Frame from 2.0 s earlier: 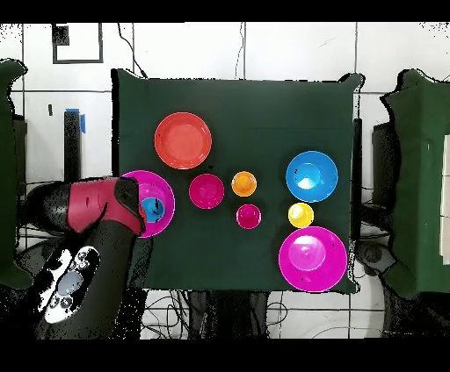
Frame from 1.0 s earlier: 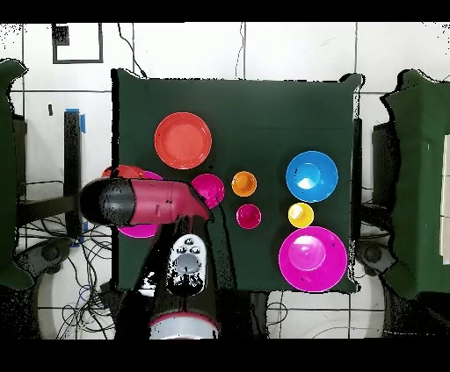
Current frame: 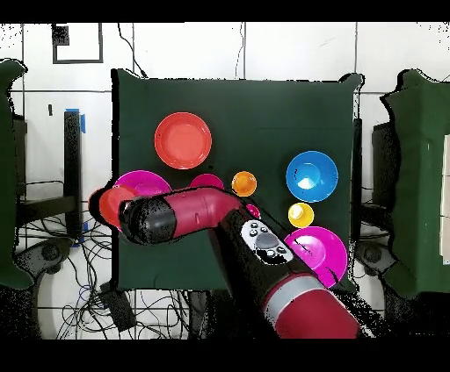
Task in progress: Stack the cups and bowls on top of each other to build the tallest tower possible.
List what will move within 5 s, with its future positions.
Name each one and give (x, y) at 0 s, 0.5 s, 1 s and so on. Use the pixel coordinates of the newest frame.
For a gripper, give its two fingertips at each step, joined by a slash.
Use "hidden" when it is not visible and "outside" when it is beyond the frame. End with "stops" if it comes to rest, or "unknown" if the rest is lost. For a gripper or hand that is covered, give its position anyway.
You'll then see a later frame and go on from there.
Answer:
small red bowl: (121, 207) (109, 217) (125, 229) (139, 235) (137, 222) (134, 213) (139, 208) (141, 202) (145, 197) (148, 195) hidden
gripper: (141, 208)/(141, 208) (130, 213)/(130, 213) (144, 225)/(144, 225) (164, 233)/(164, 233) (158, 217)/(158, 217) (156, 206)/(156, 206) (164, 204)/(164, 204) (159, 196)/(159, 196) (163, 191)/(163, 191) (168, 190)/(168, 190) (162, 192)/(175, 188)

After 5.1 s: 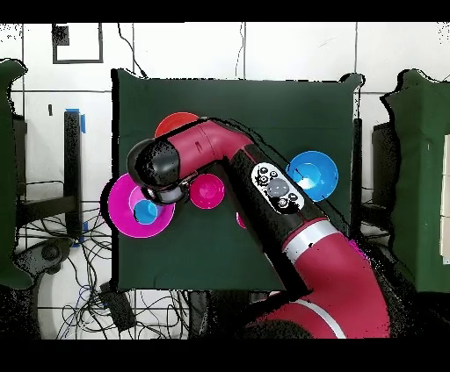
small blue cup: (146, 212) (150, 211) (150, 211) (150, 211) (150, 211) (150, 211) (150, 211) hidden (150, 211) (148, 207) (145, 195)
gripper: (162, 192)/(176, 188) (164, 192)/(179, 187) (162, 191)/(176, 186) (146, 192)/(159, 186) (144, 199)/(157, 193) (152, 205)/(163, 198) (155, 205)/(166, 198) (156, 202)/(161, 199) (156, 200)/(156, 200) (159, 202)/(159, 202) (161, 192)/(161, 192)

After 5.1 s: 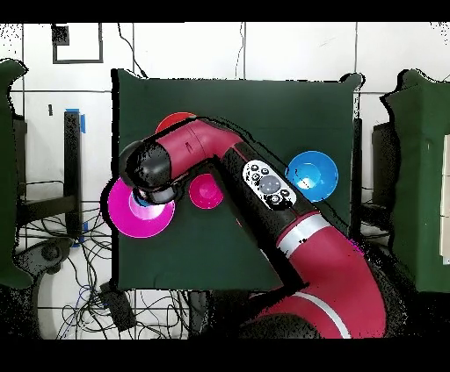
small red bowl: hidden (184, 142) hidden hidden hidden (200, 147) stops
small blue cup: (144, 192) (144, 178) hidden hidden (186, 173) (170, 165) hidden hidden hidden (186, 119) (199, 126)
large red bowl: (183, 140) (183, 140) hidden (183, 140) (186, 142) (195, 145) (199, 146) stops
gripper: (160, 186)/(160, 186) (159, 172)/(159, 172) (167, 164)/(167, 164) (187, 166)/(187, 166) (190, 163)/(190, 163) (172, 155)/(172, 155) (179, 144)/(179, 144) (199, 137)/(199, 137) (199, 121)/(199, 121) (206, 115)/(206, 115) (223, 125)/(223, 125)

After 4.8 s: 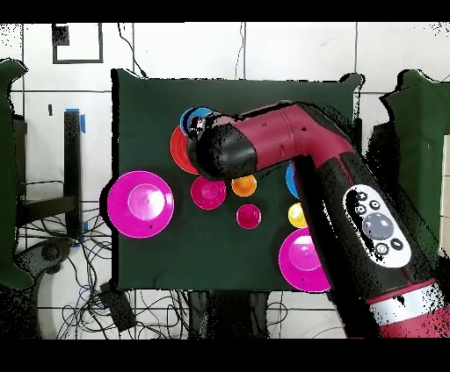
small blue cup: (198, 123) (200, 130) (182, 128) (173, 123) (178, 118) (195, 121) (190, 133) (192, 138) (200, 145) (191, 153) (190, 155)
gripper: (214, 119)/(214, 119) (220, 126)/(220, 126) (196, 122)/(196, 122) (188, 115)/(188, 115) (191, 110)/(191, 110) (211, 113)/(211, 113) (206, 125)/(206, 125) (201, 132)/(201, 132) (215, 138)/(215, 138) (197, 147)/(197, 147) (201, 148)/(201, 148)

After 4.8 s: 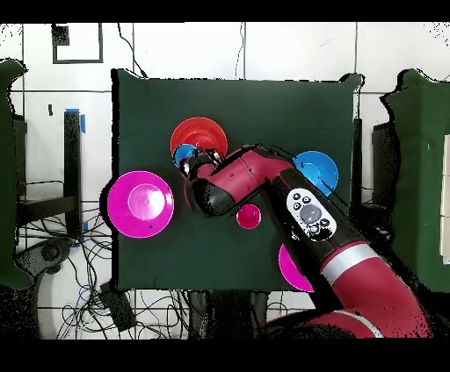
small blue cup: (186, 157) (195, 152) (193, 150) (196, 150) stops
gripper: (196, 150)/(196, 150) (206, 146)/(206, 146) (204, 143)/(204, 143) (197, 146)/(211, 141) (199, 145)/(212, 141) (202, 135)/(216, 133) (220, 131)/(236, 128) (228, 149)/(243, 144) (223, 162)/(237, 157) (206, 170)/(219, 164) (192, 178)/(205, 170)

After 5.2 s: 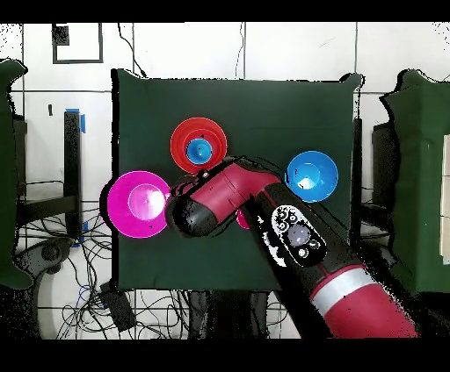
small pink bowl: hidden (208, 192) (208, 192) (208, 192) (208, 192) (210, 191) (214, 189) (225, 185) stops
small orange cup: hidden hidden (244, 184) hidden hidden hidden (244, 184) (254, 182) stops
gripper: (188, 180)/(200, 173) (185, 190)/(196, 182) (195, 194)/(206, 187) (201, 193)/(212, 186) (203, 192)/(213, 185) (210, 188)/(210, 188) (225, 186)/(225, 186) (224, 188)/(236, 183) (222, 186)/(234, 180) (221, 173)/(234, 168) (222, 173)/(234, 168)

